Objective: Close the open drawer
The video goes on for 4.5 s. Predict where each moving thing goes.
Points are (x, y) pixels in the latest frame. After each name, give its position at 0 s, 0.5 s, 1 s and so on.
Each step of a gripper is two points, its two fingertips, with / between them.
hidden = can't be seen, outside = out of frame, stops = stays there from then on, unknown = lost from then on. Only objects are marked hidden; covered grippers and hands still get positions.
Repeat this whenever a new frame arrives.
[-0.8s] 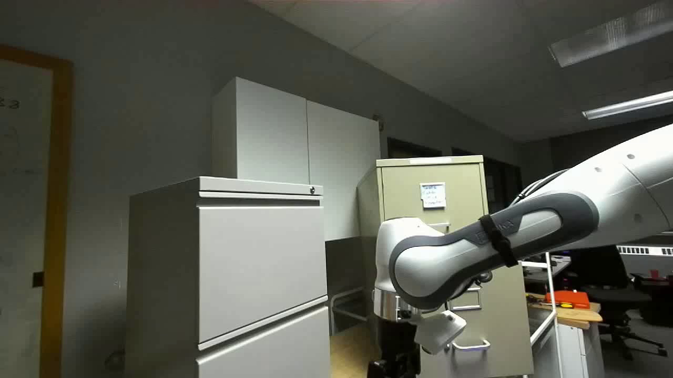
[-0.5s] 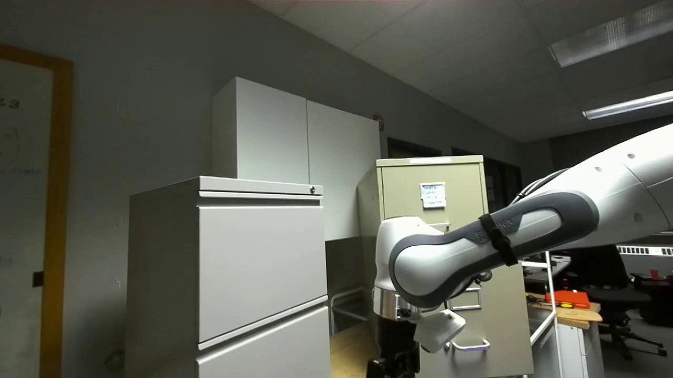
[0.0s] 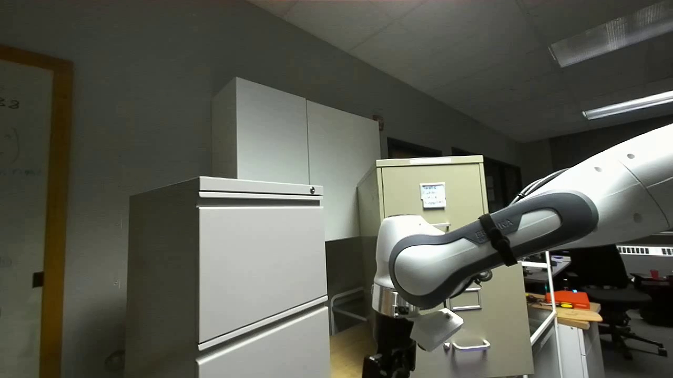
beige filing cabinet drawer: (463, 320) (463, 320) (463, 320) (463, 320) (460, 318) (457, 315) (451, 311) (449, 309) (446, 306) (444, 303)
gripper: outside (381, 368)/(371, 373) (390, 343)/(390, 343) (414, 326)/(414, 326) (415, 323)/(415, 323) (410, 317)/(410, 317) (407, 311)/(406, 311) (406, 307)/(406, 307) (404, 306)/(404, 306) (401, 302)/(401, 302)

